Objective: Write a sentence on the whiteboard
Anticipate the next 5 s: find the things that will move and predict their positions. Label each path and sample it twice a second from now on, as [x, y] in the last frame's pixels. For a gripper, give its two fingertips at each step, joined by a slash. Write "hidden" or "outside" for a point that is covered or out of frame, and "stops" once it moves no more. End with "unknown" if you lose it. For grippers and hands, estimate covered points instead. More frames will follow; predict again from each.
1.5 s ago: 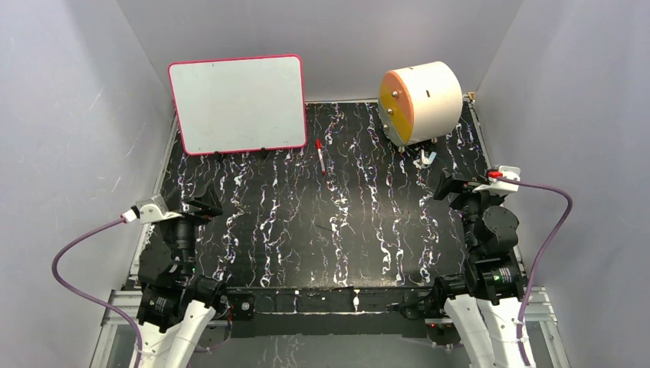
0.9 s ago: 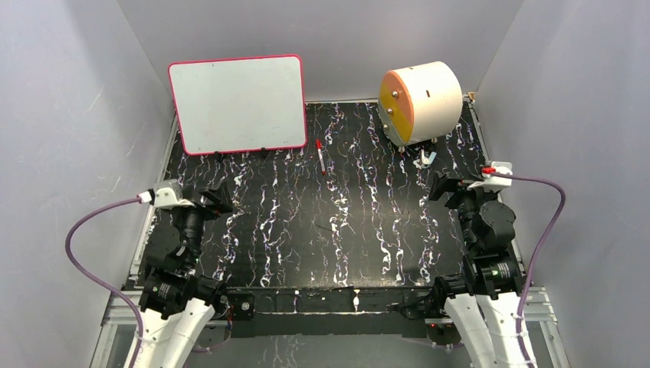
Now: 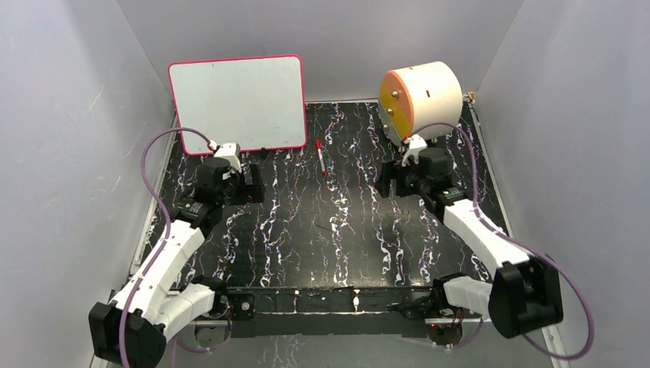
red-framed whiteboard: [239, 105] [239, 105] [239, 105] [239, 105] [239, 105] [239, 105] [239, 105] [239, 105] [239, 105] [238, 106] [254, 117]
white marker pen: [321, 159] [322, 159] [324, 159] [325, 160] hidden hidden hidden hidden [376, 198] stops
red marker cap: [319, 144] [319, 145] [320, 145] [320, 145] hidden hidden hidden hidden [373, 183] stops
robot's left gripper: [234, 189]/[264, 187] [230, 187]/[260, 185] [231, 188]/[261, 186] [232, 188]/[261, 186] [230, 189]/[260, 186] [220, 191]/[250, 183] [209, 180]/[234, 167] [211, 168]/[226, 162] [214, 160]/[222, 158] [221, 160]/[223, 159] [244, 179]/[247, 178]
robot's right gripper: [375, 184]/[397, 179] [340, 176]/[358, 169] [321, 169]/[334, 164] [331, 166]/[331, 166] [359, 191]/[359, 191] [376, 207]/[382, 207] [372, 204]/[398, 201] [379, 198]/[407, 194] stops

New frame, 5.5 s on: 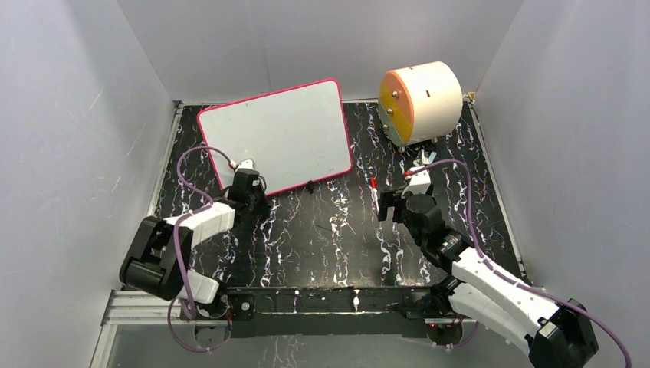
red-framed whiteboard: [276, 139] [290, 154] stops
white marker pen: [376, 198] [376, 198] [376, 198] [376, 198] hidden [378, 200] [380, 201] [366, 197] [341, 205] [332, 207] [329, 204]
red marker cap: [373, 183] [373, 183] [373, 183] [373, 183] hidden hidden [375, 185] [359, 183] [331, 193] [321, 195] [315, 194]
robot's left gripper: [266, 203]/[268, 203] [280, 218]/[283, 218] [282, 222]/[287, 220] [279, 224]/[297, 218] [264, 180]/[293, 182] [251, 180]/[280, 183] [259, 183]/[285, 185] [281, 190]/[302, 185] [302, 194]/[320, 185] [313, 190]/[321, 184] [318, 188]/[320, 187]
robot's right gripper: [380, 199]/[408, 195] [381, 206]/[409, 203] [378, 212]/[405, 208] [373, 213]/[398, 209] [372, 204]/[390, 202] [376, 203]/[381, 202] [381, 208]/[383, 208] [372, 205]/[374, 204] [346, 218]/[348, 217] [336, 212]/[337, 210] [333, 210]/[335, 208]

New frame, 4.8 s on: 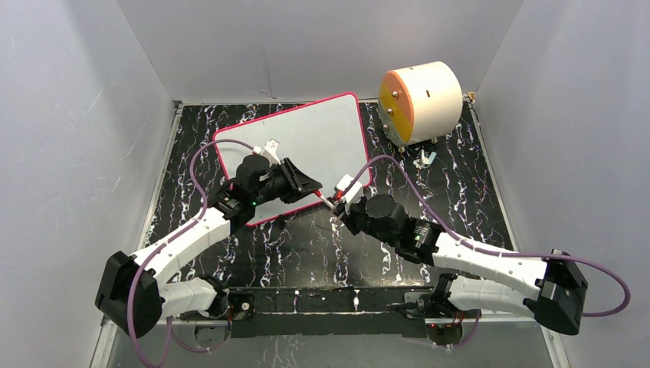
white marker pen: [331, 205] [326, 203] [322, 200] [323, 196] [323, 195] [322, 195] [320, 197] [329, 202] [350, 197] [369, 190] [376, 189]
red marker cap: [319, 194] [311, 194] [305, 193] [304, 190] [305, 189] [304, 188] [298, 189] [290, 189] [299, 204] [316, 226] [325, 238]
robot's left gripper: [318, 187]/[321, 185] [313, 192]/[314, 190] [305, 188]/[306, 186] [306, 183]/[307, 181] [307, 182]/[307, 180] [307, 181]/[307, 179] [302, 186]/[302, 184] [288, 178]/[288, 176] [296, 193]/[298, 191] [319, 224]/[322, 223] [326, 235]/[329, 236]
robot's right gripper: [334, 210]/[335, 208] [329, 214]/[336, 207] [334, 202]/[344, 193] [329, 203]/[332, 198] [329, 200]/[331, 197] [329, 199]/[330, 198] [329, 201]/[330, 200] [341, 207]/[341, 206] [358, 199]/[360, 198] [376, 193]/[378, 192] [381, 193]/[384, 191]

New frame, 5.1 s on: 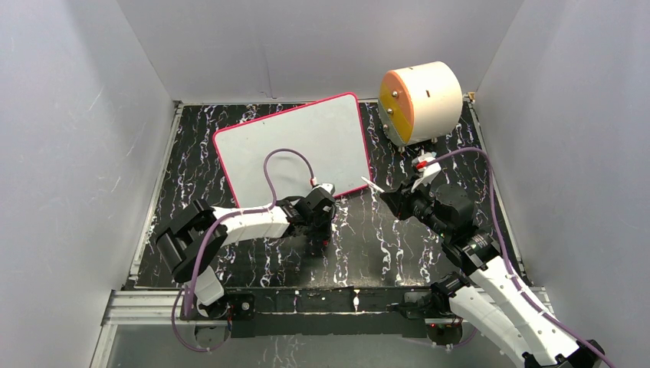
red-framed whiteboard: [294, 158] [294, 158] [294, 158] [294, 158] [294, 158] [303, 159] [316, 162] [320, 163] stops
white marker pen: [377, 189] [378, 190] [378, 190] [378, 190] [378, 190] [378, 189] [378, 189] [378, 190] [374, 187] [369, 180] [350, 176]
robot's left gripper: [326, 235]/[329, 236] [310, 229]/[329, 232] [284, 219]/[305, 217] [274, 219]/[288, 215] [280, 217]/[283, 216] [289, 218]/[291, 217] [301, 222]/[303, 221] [304, 224]/[310, 223] [304, 219]/[325, 215] [287, 183]/[317, 183] [247, 143]/[278, 140]
robot's right gripper: [382, 192]/[384, 191] [383, 194]/[385, 193] [383, 194]/[385, 193] [383, 195]/[386, 194] [383, 195]/[385, 194] [383, 194]/[385, 193] [383, 194]/[385, 192] [383, 195]/[385, 193] [380, 191]/[382, 190] [376, 181]/[378, 180] [357, 176]/[360, 174]

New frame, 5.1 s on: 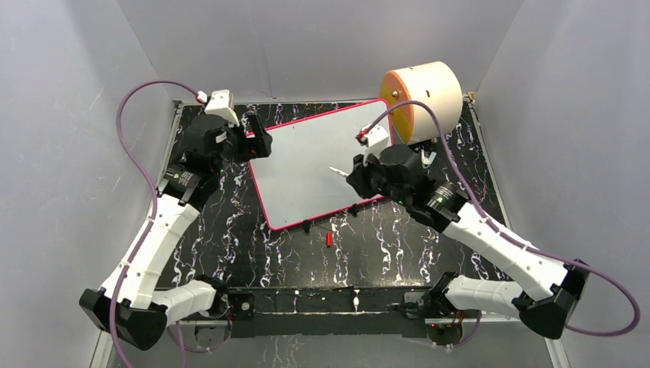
white marker pen: [345, 175] [338, 174] [335, 168] [331, 169] [327, 172] hidden hidden hidden hidden hidden hidden
robot's left gripper: [240, 140]/[270, 136] [221, 133]/[245, 126] [219, 136]/[233, 128] [243, 137]/[250, 134] [257, 140]/[258, 140] [262, 152]/[263, 152] stops
robot's right gripper: [348, 177]/[350, 176] [336, 175]/[338, 173] [335, 167]/[338, 165] [333, 169]/[335, 167] [328, 174]/[330, 171] [320, 180]/[322, 178] [310, 180]/[312, 178] [292, 173]/[294, 170] [281, 174]/[283, 172] stops

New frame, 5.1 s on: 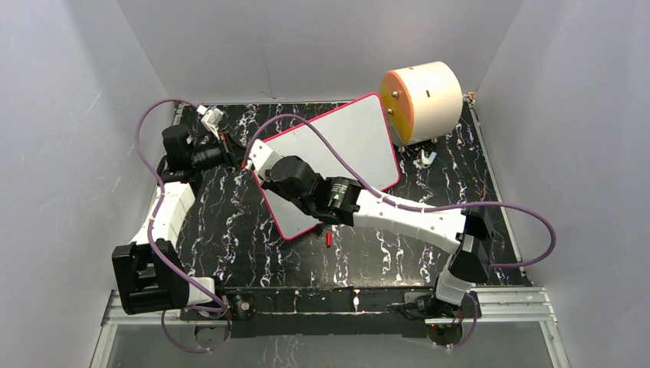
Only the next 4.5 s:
robot's right gripper: [277, 174]/[279, 171] [278, 174]/[280, 172] [282, 177]/[284, 174] [286, 180]/[288, 177] [288, 181]/[289, 179] [288, 171]/[290, 169] stops

